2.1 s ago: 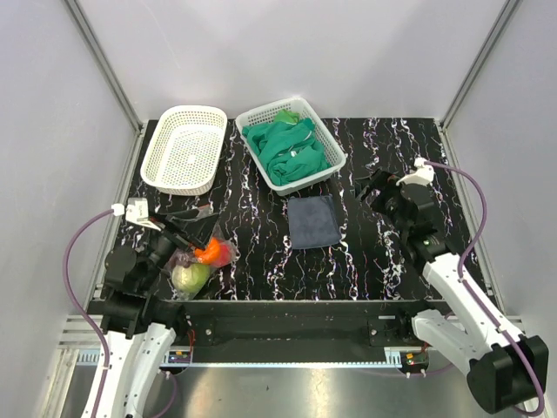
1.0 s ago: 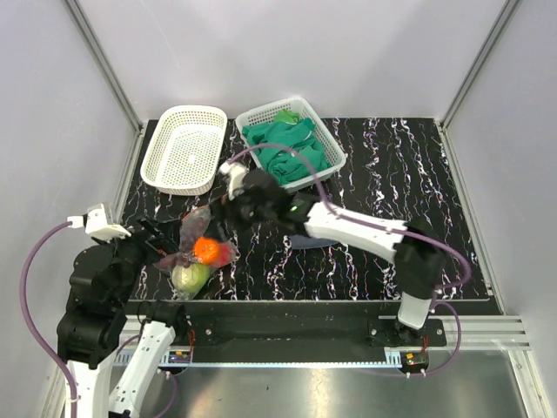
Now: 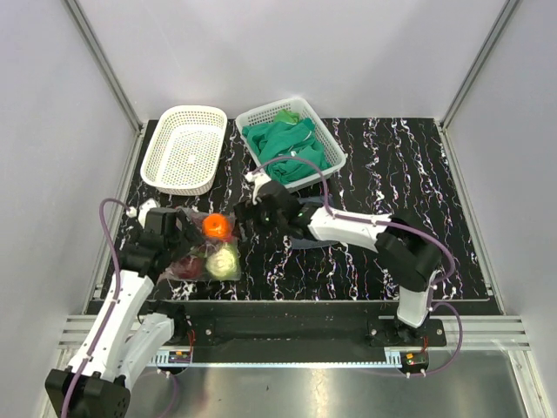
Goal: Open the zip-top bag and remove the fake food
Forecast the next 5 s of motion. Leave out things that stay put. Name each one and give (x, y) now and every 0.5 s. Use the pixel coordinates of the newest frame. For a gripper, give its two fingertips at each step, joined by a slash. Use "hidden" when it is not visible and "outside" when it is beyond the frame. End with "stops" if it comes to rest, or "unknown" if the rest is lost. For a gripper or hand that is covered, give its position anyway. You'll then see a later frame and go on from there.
clear zip-top bag with orange zipper: (204, 245) (222, 234) (221, 234) (221, 234) (221, 234) (217, 234) (215, 241) (222, 241) (225, 243) (226, 243) (230, 242)
dark red apple: (187, 266) (216, 255) (214, 256) (213, 256) (211, 255) (202, 248) (193, 238) (206, 237) (212, 238) (214, 236) (216, 235)
green apple: hidden (215, 239) (212, 237) (212, 237) (212, 236) (209, 232) (216, 232) (222, 232) (231, 233) (235, 233) (240, 233)
bunch of purple grapes: (191, 232) (217, 223) (214, 222) (214, 222) (214, 222) (215, 225) (219, 251) (227, 250) (232, 252) (234, 252) (237, 252)
orange fruit: (216, 226) (237, 214) (235, 214) (236, 214) (236, 215) (233, 223) (215, 262) (224, 263) stops
pale green cabbage: (222, 262) (248, 250) (246, 249) (246, 249) (245, 249) (230, 251) (182, 250) (189, 253) (191, 251) (192, 248) (196, 246)
robot's left gripper: (175, 253)/(198, 235) (210, 237)/(226, 224) (182, 263)/(196, 242) (178, 282)/(182, 257) (183, 271)/(183, 261) (170, 246)/(170, 246) (181, 220)/(181, 220) (205, 216)/(205, 216) (217, 219)/(217, 219) (205, 213)/(221, 218) (218, 211)/(227, 216)
robot's right gripper: (234, 232)/(256, 222) (245, 221)/(268, 210) (248, 222)/(271, 210) (250, 224)/(273, 212) (249, 225)/(271, 214) (245, 227)/(267, 214) (217, 223)/(234, 200) (216, 232)/(225, 206) (223, 227)/(223, 221) (231, 219)/(231, 219) (232, 223)/(232, 223)

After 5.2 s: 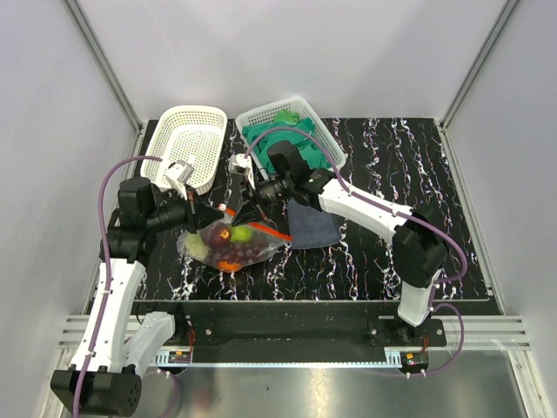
clear zip-top bag with orange zipper: (231, 242) (231, 242) (231, 242) (231, 241) (230, 239) (229, 239) (225, 238) (224, 238) (222, 237) stops
dark red apple: (217, 234) (217, 234) (217, 233) (217, 233) (212, 233) (208, 234) (205, 233) (204, 233) (202, 233) stops
green apple: (241, 233) (241, 231) (240, 230) (240, 230) (237, 229) (234, 231) (230, 230) (229, 228) stops
bunch of purple grapes: (238, 253) (238, 252) (238, 251) (238, 251) (235, 250) (232, 252) (229, 251) (227, 250) (225, 250) stops
orange fruit: (229, 262) (229, 262) (229, 262) (229, 262) (226, 261) (222, 262) stops
robot's left gripper: (223, 213)/(223, 213) (222, 213)/(222, 213) (222, 213)/(222, 213) (222, 213)/(222, 213) (211, 211)/(211, 211) (194, 210)/(194, 210) (194, 209)/(194, 209) (195, 210)/(195, 210) (194, 211)/(194, 211) (174, 213)/(197, 206) (189, 234)/(202, 219)
robot's right gripper: (232, 224)/(232, 223) (222, 211)/(223, 201) (219, 213)/(221, 203) (219, 208)/(219, 208) (231, 217)/(231, 217) (275, 249)/(275, 249) (273, 251)/(281, 243) (236, 208)/(248, 194) (238, 223)/(240, 220) (232, 216)/(232, 216) (231, 214)/(231, 214)

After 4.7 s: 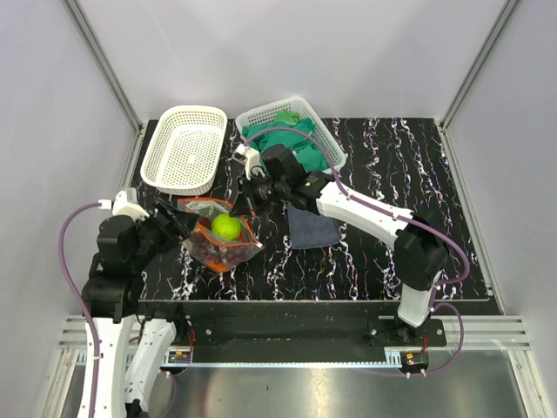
clear zip-top bag with orange zipper: (219, 234) (219, 234) (218, 235) (214, 237) (215, 237) (216, 237) (215, 239) (212, 239) (210, 240) stops
dark red apple: (202, 228) (201, 228) (199, 226) (194, 230) (197, 225) (199, 224) (199, 225) (196, 223) (195, 222) (197, 222) (202, 215)
orange fruit: (218, 261) (218, 261) (218, 261) (210, 268) (208, 266) (208, 266) (212, 267) (214, 268) (215, 269) (215, 271) (214, 275)
pale green cabbage: (193, 241) (193, 241) hidden hidden hidden hidden (186, 248) (186, 251) (186, 252) (187, 252) (192, 246)
robot's left gripper: (179, 227)/(197, 215) (196, 229)/(205, 217) (195, 227)/(195, 227) (188, 230)/(188, 230) (194, 221)/(194, 221) (195, 221)/(195, 221) (197, 222)/(197, 222) (199, 220)/(199, 220) (194, 220)/(194, 220) (188, 223)/(188, 223) (183, 227)/(183, 227)
robot's right gripper: (231, 214)/(231, 214) (230, 215)/(230, 215) (230, 214)/(230, 214) (230, 208)/(230, 208) (226, 200)/(236, 191) (203, 224)/(209, 218) (192, 234)/(206, 220) (187, 233)/(203, 218) (184, 229)/(198, 215) (186, 229)/(197, 219) (195, 227)/(206, 216)

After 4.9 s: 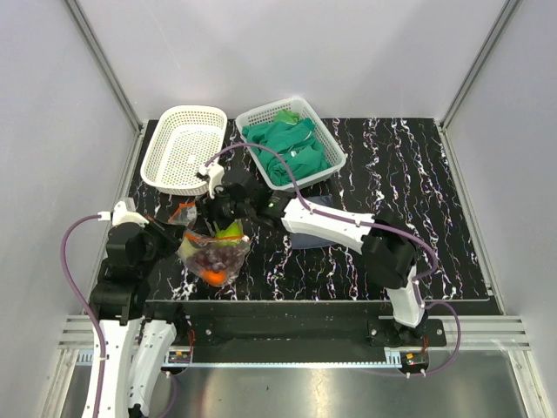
dark red apple: (204, 222) (198, 199) (196, 162) (196, 163) (188, 171) (172, 160) (168, 163) stops
robot's right gripper: (194, 229)/(205, 219) (195, 210)/(208, 198) (188, 139)/(203, 129) (192, 168)/(203, 160) (195, 176)/(214, 165) (202, 178)/(221, 164) (203, 232)/(212, 225) (212, 234)/(223, 226) (210, 236)/(231, 221) (217, 243)/(239, 227) (218, 242)/(236, 228)

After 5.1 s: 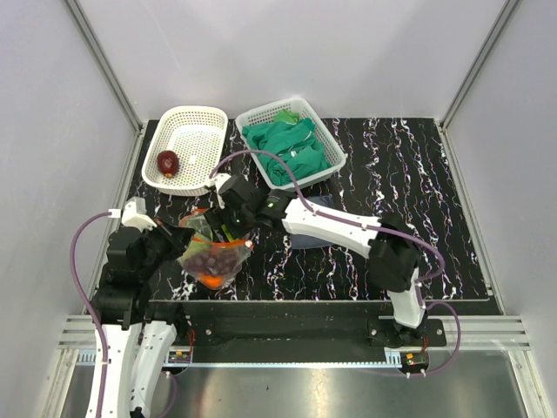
green apple: (230, 230) (222, 212) (214, 133) (200, 152) (198, 169) (188, 167) (194, 153) (202, 157) (209, 150) stops
robot's right gripper: (217, 240)/(235, 226) (215, 222)/(234, 207) (210, 143)/(230, 132) (193, 160)/(208, 148) (190, 178)/(206, 166) (193, 180)/(213, 167) (222, 173)/(243, 163) (210, 222)/(218, 215) (209, 246)/(216, 240) (213, 254)/(221, 246) (214, 264)/(221, 256)

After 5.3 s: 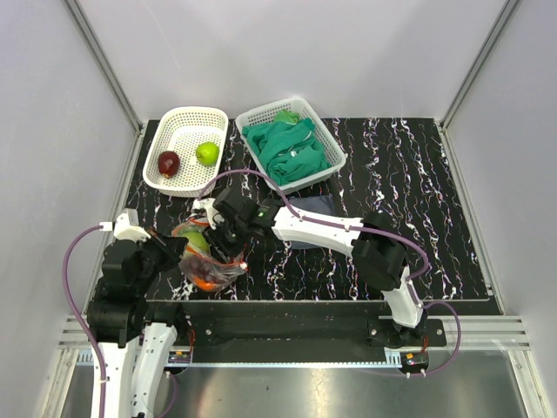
bunch of purple grapes: (206, 270) (206, 270) (208, 270) (211, 270) (213, 272) (213, 275) (212, 278) (211, 278) (211, 268) (213, 248) (216, 235)
orange fruit: (206, 280) (206, 280) (207, 280) (209, 283) (210, 287) (210, 288) (206, 292) (203, 294) (206, 289) stops
pale green cabbage: (196, 243) (195, 243) (194, 243) (195, 249) (196, 255) (194, 258) (191, 262) (188, 267) stops
bright red round fruit: hidden (222, 254) (222, 255) hidden hidden hidden hidden hidden hidden (218, 267) (218, 265)
robot's left gripper: (185, 238)/(185, 238) (185, 238)/(185, 238) (186, 239)/(186, 239) (195, 238)/(195, 238) (202, 239)/(202, 239) (204, 246)/(204, 246) (199, 247)/(199, 247) (191, 245)/(191, 245) (185, 240)/(185, 240) stops
robot's right gripper: (214, 265)/(219, 260) (201, 243)/(204, 239) (198, 230)/(202, 226) (205, 255)/(215, 244) (212, 268)/(225, 249) (213, 277)/(225, 258) (205, 275)/(212, 264) (208, 268)/(209, 268) (205, 261)/(206, 260) (196, 239)/(197, 238) (198, 220)/(199, 219)

